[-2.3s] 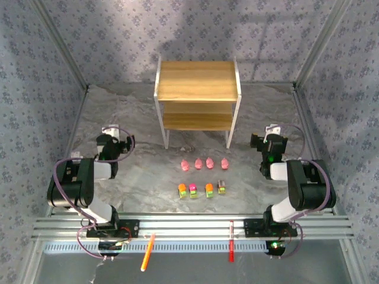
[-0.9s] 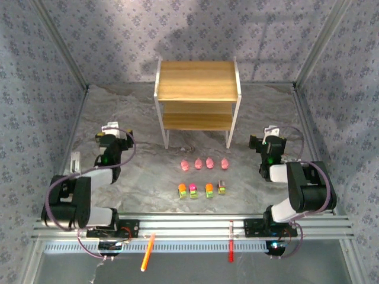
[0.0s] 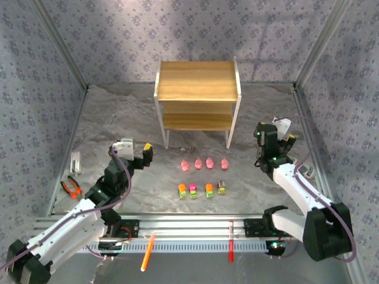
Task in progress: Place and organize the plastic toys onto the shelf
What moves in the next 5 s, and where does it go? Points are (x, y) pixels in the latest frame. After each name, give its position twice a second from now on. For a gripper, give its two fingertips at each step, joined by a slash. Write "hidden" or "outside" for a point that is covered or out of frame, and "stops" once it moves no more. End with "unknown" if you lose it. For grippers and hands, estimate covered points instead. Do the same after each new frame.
robot's left gripper: (124, 143)/(147, 144) (138, 154)/(160, 160) (145, 160)/(165, 166) (146, 161)/(166, 167) stops
robot's right gripper: (266, 126)/(288, 136) (243, 151)/(268, 155) (225, 173)/(248, 172) (220, 183)/(235, 181) (215, 187)/(226, 185) (217, 185)/(227, 184) (218, 188)/(228, 187) (218, 188)/(226, 187) (219, 187)/(224, 187) (222, 185)/(227, 185) (220, 164)/(225, 164)

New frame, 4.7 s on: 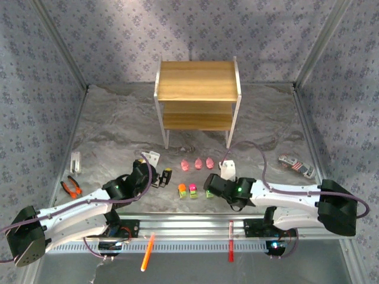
robot's left gripper: (148, 162)/(168, 169) (148, 162)/(168, 169) (149, 163)/(168, 170) (158, 165)/(176, 174) (163, 166)/(180, 176) stops
robot's right gripper: (221, 180)/(226, 180) (220, 153)/(225, 153) (220, 136)/(225, 136) (218, 129)/(223, 129) (218, 124)/(223, 124) (219, 123)/(224, 123) (219, 123)/(224, 123) (217, 121)/(224, 122) (216, 121)/(224, 122) (216, 120)/(225, 121) (213, 120)/(224, 121)

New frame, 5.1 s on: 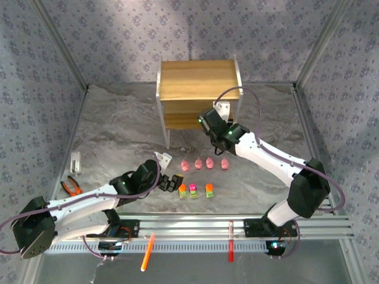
robot's left gripper: (163, 166)/(181, 176) (163, 166)/(180, 176) (163, 166)/(180, 175) (165, 170)/(181, 181) (168, 172)/(184, 184) (167, 175)/(184, 187) (165, 181)/(183, 190) (164, 184)/(183, 192) (163, 183)/(183, 191) (164, 183)/(184, 191) (169, 184)/(188, 193)
robot's right gripper: (213, 121)/(225, 122) (215, 128)/(227, 129) (210, 150)/(222, 149) (206, 176)/(217, 174) (206, 188)/(216, 186) (208, 191)/(216, 190) (208, 191)/(216, 190) (206, 192)/(214, 191) (206, 193)/(214, 192) (209, 192)/(215, 191) (212, 181)/(219, 181)

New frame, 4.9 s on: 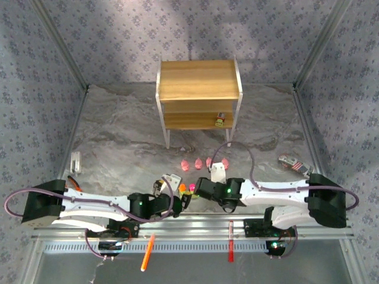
robot's right gripper: (211, 184)/(218, 184) (214, 164)/(220, 164) (210, 145)/(217, 144) (208, 129)/(215, 129) (204, 124)/(210, 124) (203, 122)/(210, 122) (205, 121)/(211, 122) (207, 120)/(213, 121) (207, 120)/(215, 121) (207, 121)/(217, 122) (205, 130)/(216, 131)

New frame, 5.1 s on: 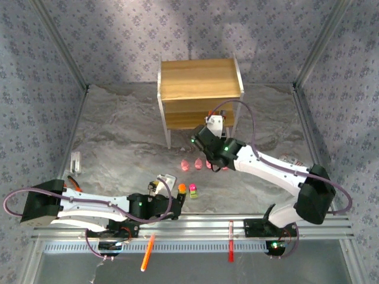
robot's left gripper: (162, 184)/(181, 191) (162, 184)/(181, 190) (163, 185)/(183, 191) (157, 187)/(177, 190) (151, 187)/(171, 189) stops
robot's right gripper: (205, 135)/(216, 135) (205, 167)/(214, 165) (198, 186)/(206, 184) (193, 193)/(201, 190) (192, 194)/(200, 192) (191, 194)/(200, 192) (189, 192)/(198, 190) (192, 190)/(200, 188) stops

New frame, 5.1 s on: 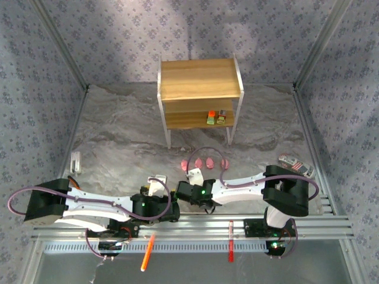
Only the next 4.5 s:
robot's left gripper: (153, 187)/(172, 190) (153, 187)/(172, 190) (159, 186)/(178, 191) (163, 185)/(183, 191) (165, 185)/(185, 191) stops
robot's right gripper: (193, 192)/(201, 189) (195, 192)/(202, 190) (197, 189)/(203, 187) (209, 173)/(215, 172) (208, 148)/(215, 148) (202, 129)/(208, 129) (197, 123)/(203, 123) (195, 122)/(201, 122) stops

